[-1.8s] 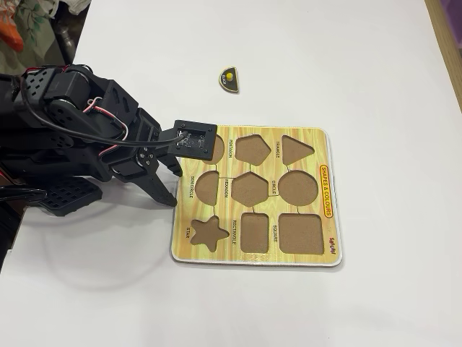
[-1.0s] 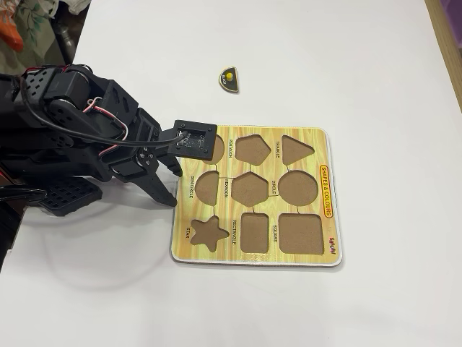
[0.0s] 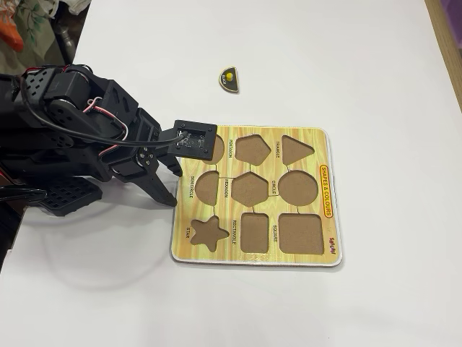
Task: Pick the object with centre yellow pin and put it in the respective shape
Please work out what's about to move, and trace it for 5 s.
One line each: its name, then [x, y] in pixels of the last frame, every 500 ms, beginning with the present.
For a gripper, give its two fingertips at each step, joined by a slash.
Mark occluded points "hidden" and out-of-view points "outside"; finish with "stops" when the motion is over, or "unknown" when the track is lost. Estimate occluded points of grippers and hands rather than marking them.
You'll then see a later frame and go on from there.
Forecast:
gripper: [182, 179]/[176, 204] [182, 179]/[176, 204] [180, 179]/[174, 205] [172, 168]/[165, 194] [195, 134]/[195, 160] [209, 74]/[222, 95] [226, 39]/[244, 56] [228, 34]/[247, 47] [225, 62]/[243, 75] [233, 61]/[251, 74] [224, 75]/[241, 88]

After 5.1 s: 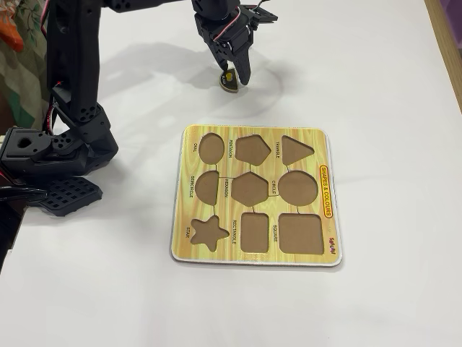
gripper: [224, 75]/[241, 88] [216, 78]/[232, 91] [217, 78]/[232, 90] [224, 73]/[237, 83] [217, 81]/[229, 90] [213, 81]/[224, 90] [214, 78]/[226, 87] [219, 74]/[231, 83] [213, 76]/[225, 85] stops

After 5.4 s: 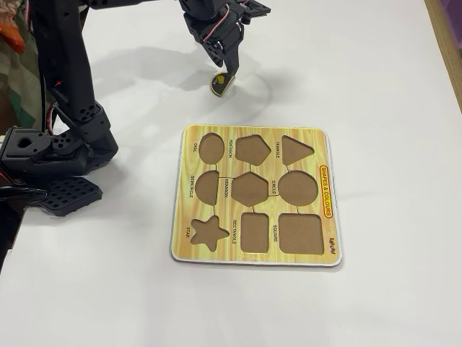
black semicircle piece with yellow pin: [222, 83] [215, 86] [212, 88] [211, 90] [211, 90] [211, 90] [211, 90] [215, 88] [231, 89] [244, 102] [234, 121]
gripper: [221, 69]/[230, 76] [212, 81]/[217, 84] [203, 89]/[212, 97] [201, 93]/[210, 101] [201, 93]/[210, 101] [205, 90]/[213, 98] [205, 90]/[208, 92] [205, 90]/[208, 92] [226, 87]/[229, 90] [237, 113]/[240, 114] [225, 131]/[229, 132]

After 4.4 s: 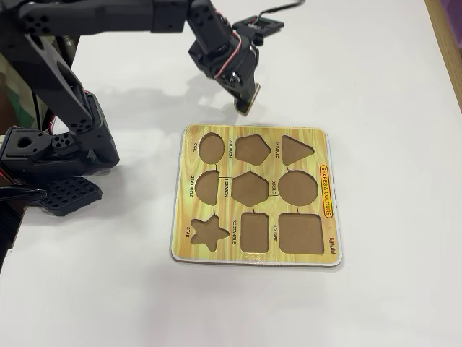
black semicircle piece with yellow pin: [246, 98] [237, 116] [224, 134] [203, 151] [203, 166] [202, 176] [203, 177] [207, 173] [208, 170] [206, 173] [204, 178]
gripper: [239, 102]/[243, 103] [226, 129]/[230, 129] [219, 141]/[223, 140] [201, 153]/[205, 153] [202, 166]/[206, 166] [201, 177]/[205, 177] [207, 179]/[211, 179] [207, 180]/[212, 180] [209, 170]/[213, 169] [205, 173]/[209, 173] [204, 180]/[208, 180]

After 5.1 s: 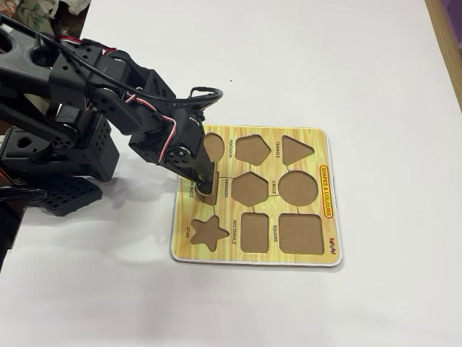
black semicircle piece with yellow pin: [204, 178] [201, 181] [204, 184] [204, 185] [207, 188] [209, 190] [209, 190] [210, 187] [211, 184] [209, 185] [207, 185]
gripper: [204, 180]/[208, 180] [198, 184]/[202, 184] [200, 185]/[204, 186] [200, 189]/[204, 189] [200, 189]/[204, 190] [207, 190]/[211, 191] [207, 189]/[212, 190] [208, 184]/[213, 184] [208, 184]/[212, 185] [205, 185]/[209, 186] [201, 184]/[205, 184]

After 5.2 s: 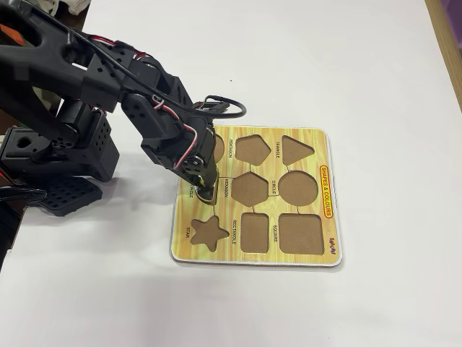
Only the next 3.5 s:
gripper: [199, 184]/[205, 185] [196, 186]/[226, 190] [220, 174]/[247, 183] [236, 153]/[247, 177] [231, 151]/[228, 183] [219, 168]/[212, 199] [188, 177]/[179, 206] [182, 179]/[174, 208]

